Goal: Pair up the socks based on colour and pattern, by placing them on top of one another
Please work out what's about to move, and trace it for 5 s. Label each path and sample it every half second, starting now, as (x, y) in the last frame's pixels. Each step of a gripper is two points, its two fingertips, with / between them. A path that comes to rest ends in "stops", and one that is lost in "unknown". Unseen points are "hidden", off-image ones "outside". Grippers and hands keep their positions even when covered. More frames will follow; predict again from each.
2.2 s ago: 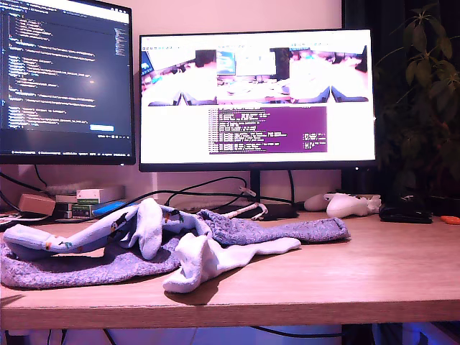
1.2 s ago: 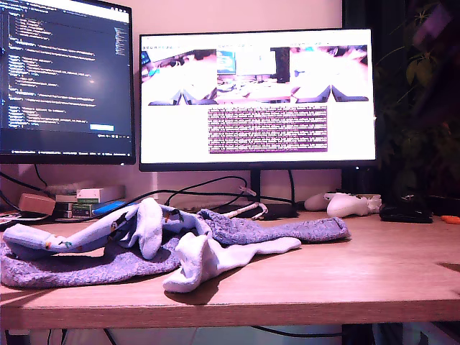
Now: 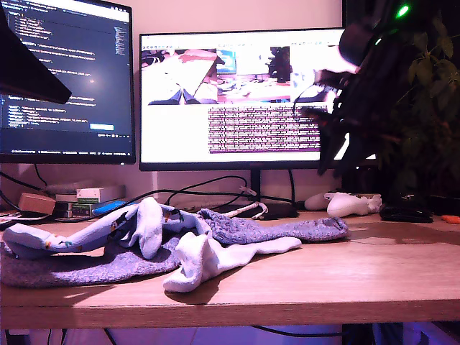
purple knitted sock: (267, 229) (267, 229) (267, 229) (283, 230) (312, 231) (333, 229) (341, 234) (333, 242) stops
plain white sock: (217, 259) (217, 259) (217, 259) (227, 257) (242, 254) (246, 253) (239, 252) (224, 252) stops
left gripper: (65, 102)/(71, 93) (65, 104)/(71, 95) (64, 105)/(71, 97) (64, 108)/(70, 100) (63, 110)/(69, 101) (63, 109)/(70, 100) (66, 107)/(72, 98) (98, 135)/(109, 126) (154, 174)/(168, 164) (185, 156)/(192, 149) (208, 152)/(210, 147)
right gripper: (320, 175)/(336, 177) (326, 200)/(345, 202) (331, 221)/(349, 223) (348, 230)/(363, 232) (377, 226)/(386, 226) (384, 208)/(393, 208) (373, 208)/(386, 208) (349, 225)/(368, 225) (347, 225)/(365, 224) (343, 225)/(361, 224) (340, 225)/(358, 224)

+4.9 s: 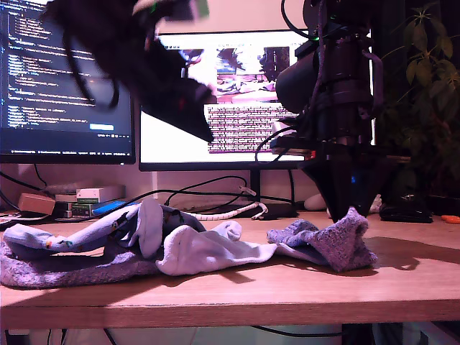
purple knitted sock: (331, 242) (331, 242) (330, 242) (326, 240) (332, 241) (333, 243) (328, 251) (323, 263) stops
plain white sock: (224, 252) (223, 252) (222, 251) (214, 216) (188, 193) (173, 193) (176, 197) (181, 204) (180, 212) (173, 226) (153, 229)
light blue patterned sock: (108, 229) (108, 229) (108, 229) (108, 229) (108, 229) (108, 229) (108, 229) (108, 229) (109, 234) (103, 244) (89, 246)
plain white sock: (147, 228) (147, 229) (147, 230) (145, 228) (143, 227) (143, 227) (143, 227) (143, 227) (139, 230) (129, 241) (111, 244)
purple knitted sock: (93, 265) (93, 265) (93, 265) (93, 264) (92, 263) (92, 263) (92, 263) (92, 263) (92, 263) (89, 267) (77, 273)
left gripper: (211, 142)/(212, 137) (199, 192)/(202, 187) (187, 242)/(192, 237) (170, 201)/(175, 196) (145, 160)/(151, 156) (135, 160)/(141, 157) (137, 164)/(143, 160) (139, 170)/(145, 167) (124, 190)/(131, 187) (99, 230)/(108, 227) (74, 236)/(84, 234)
right gripper: (341, 225)/(358, 224) (339, 225)/(356, 224) (337, 225)/(354, 224) (337, 224)/(355, 224) (352, 225)/(370, 226) (348, 226)/(373, 229) (328, 218)/(357, 222) (311, 206)/(338, 206) (295, 201)/(300, 201) (240, 202)/(245, 203) (184, 239)/(188, 240)

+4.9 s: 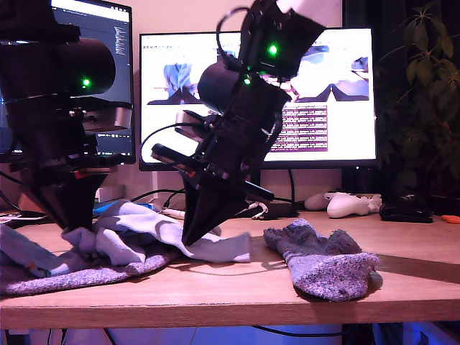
plain white sock: (157, 229) (139, 229) (121, 229) (103, 229) (147, 209) (193, 212) (191, 202) (212, 219) (226, 243) (231, 259) (231, 259)
light blue patterned sock: (91, 247) (81, 243) (71, 240) (62, 236) stops
plain white sock: (115, 244) (96, 241) (78, 239) (59, 236) (64, 234) stops
purple knitted sock: (79, 273) (68, 270) (57, 267) (46, 264) (55, 261) stops
left gripper: (78, 238)/(88, 236) (60, 229)/(69, 226) (42, 219)/(51, 217) (24, 210)/(33, 208) (103, 176)/(110, 172) (163, 177)/(169, 173) (152, 174)/(157, 171) (179, 187)/(193, 182) (188, 190)/(207, 184) (198, 191)/(214, 186) (228, 202)/(234, 198)
right gripper: (184, 244)/(188, 246) (184, 216)/(189, 217) (184, 187)/(189, 189) (185, 159)/(189, 160) (248, 146)/(252, 148) (269, 137)/(274, 138) (277, 138)/(282, 140) (277, 138)/(282, 140) (277, 138)/(283, 141) (286, 132)/(292, 134) (306, 116)/(311, 118)

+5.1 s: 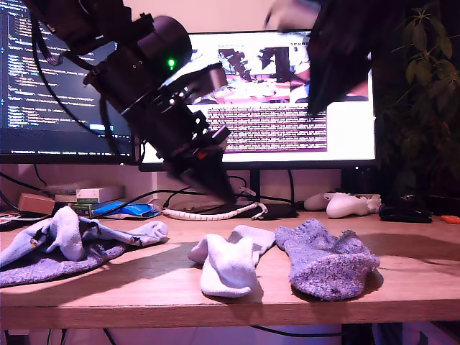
plain white sock: (231, 259) (231, 259) (230, 259) (227, 257) (217, 253) (219, 256) stops
left gripper: (231, 203)/(236, 199) (240, 217)/(245, 213) (242, 232)/(247, 227) (229, 239)/(235, 235) (218, 237)/(223, 233) (225, 198)/(229, 194) (159, 153)/(162, 150) (60, 171)/(66, 167) (6, 190)/(13, 185) (0, 215)/(0, 210) (0, 248)/(0, 243)
right gripper: (308, 114)/(313, 116) (336, 46)/(341, 50) outside (357, 80)/(363, 86) (354, 75)/(360, 82) (348, 73)/(354, 79) (319, 90)/(324, 95) (306, 124)/(311, 128) (292, 150)/(296, 154) (285, 161)/(289, 165) (283, 160)/(286, 164)

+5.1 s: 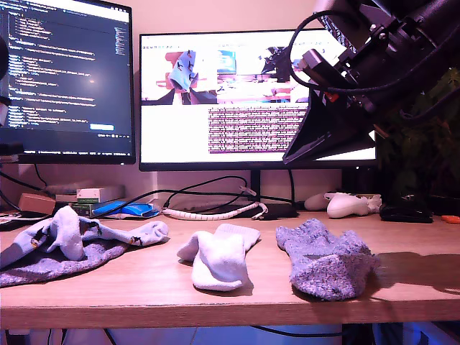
light blue patterned sock: (65, 235) (65, 235) (94, 213) (124, 192) (156, 192) (175, 207) (175, 226) (171, 224) stops
left gripper: (0, 252)/(0, 246) (0, 255)/(0, 252) (63, 189)/(66, 184) (125, 123)/(132, 117) (154, 139)/(162, 134) (163, 181)/(172, 177) (161, 236)/(176, 232) (151, 226)/(177, 223) (135, 169)/(147, 166) (75, 187)/(88, 185) (32, 196)/(79, 191)

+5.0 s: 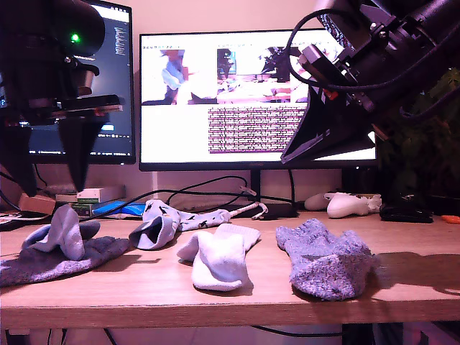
plain white sock: (63, 234) (63, 234) (62, 234) (62, 235) (62, 235) (98, 195) (158, 135) (200, 132) (223, 146) (244, 163) (221, 185)
left gripper: (32, 196)/(79, 191) (44, 208)/(91, 202) (47, 211)/(80, 207) (51, 214)/(70, 213) (55, 213)/(66, 212) (98, 150)/(106, 148) (163, 57)/(169, 54) (195, 54)/(202, 50) (217, 71)/(224, 67) (234, 97)/(241, 93) (206, 125)/(212, 121)

